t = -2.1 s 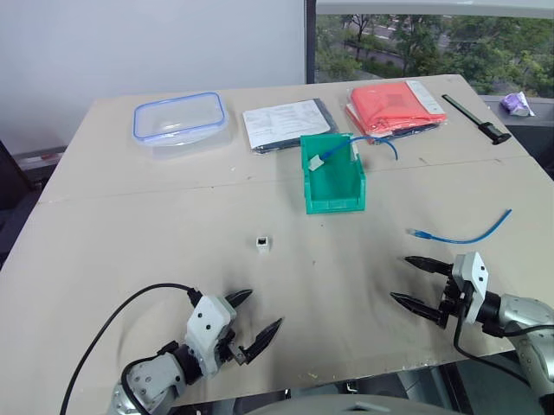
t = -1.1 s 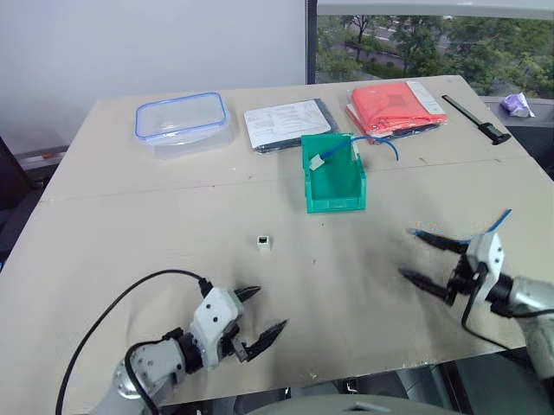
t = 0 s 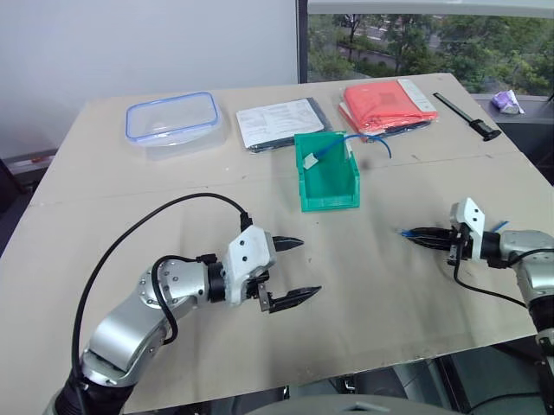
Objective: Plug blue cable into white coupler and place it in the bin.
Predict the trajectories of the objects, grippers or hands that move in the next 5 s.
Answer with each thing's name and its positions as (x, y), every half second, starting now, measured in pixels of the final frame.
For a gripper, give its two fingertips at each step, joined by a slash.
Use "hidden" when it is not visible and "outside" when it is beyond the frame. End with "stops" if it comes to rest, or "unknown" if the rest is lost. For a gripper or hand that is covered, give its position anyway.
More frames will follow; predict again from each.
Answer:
blue cable: (459, 238) (382, 242) (382, 242) (383, 242) (391, 242) (404, 238) (410, 228) (421, 220) (422, 199) (425, 188) (421, 186)
left gripper: (305, 242)/(322, 287) (287, 232)/(300, 276) (311, 231)/(320, 271) (333, 237)/(338, 265) (348, 245)/(350, 256) (370, 250)/(371, 255) (378, 245)/(379, 249) (377, 235)/(380, 244) (319, 209)/(336, 230) (255, 212)/(283, 225) (254, 233)/(279, 238)
right gripper: (406, 230)/(405, 237) (336, 243)/(336, 251) (371, 239)/(362, 269) (403, 247)/(383, 282) (400, 256)/(383, 287) (388, 263)/(377, 281) (385, 233)/(379, 243) (390, 224)/(386, 227) (392, 201)/(389, 205) (394, 191)/(391, 194) (389, 191)/(385, 193)

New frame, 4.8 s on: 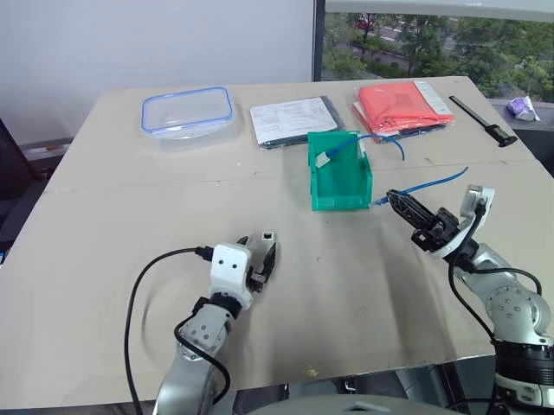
blue cable: (422, 186) (419, 186) (416, 187) (395, 181) (384, 190) (385, 199) (352, 192) (359, 193) (364, 191) (378, 155) (375, 111)
white coupler: (267, 240) (273, 234) (279, 227) (327, 238) (338, 247) (337, 252) (336, 252) (335, 252) (339, 250) (342, 214) (340, 161)
left gripper: (248, 236)/(276, 241) (263, 229)/(284, 233) (279, 221)/(292, 225) (334, 233)/(339, 245) (347, 246)/(349, 259) (345, 250)/(347, 263) (344, 251)/(347, 265) (343, 251)/(345, 264) (339, 240)/(344, 269) (318, 207)/(333, 242) (290, 169)/(319, 195)
right gripper: (390, 190)/(387, 193) (386, 191)/(383, 195) (383, 192)/(379, 196) (349, 212)/(347, 219) (342, 229)/(340, 237) (342, 236)/(340, 244) (332, 239)/(332, 246) (332, 239)/(331, 246) (338, 232)/(337, 239) (346, 191)/(344, 198) (356, 132)/(351, 140)

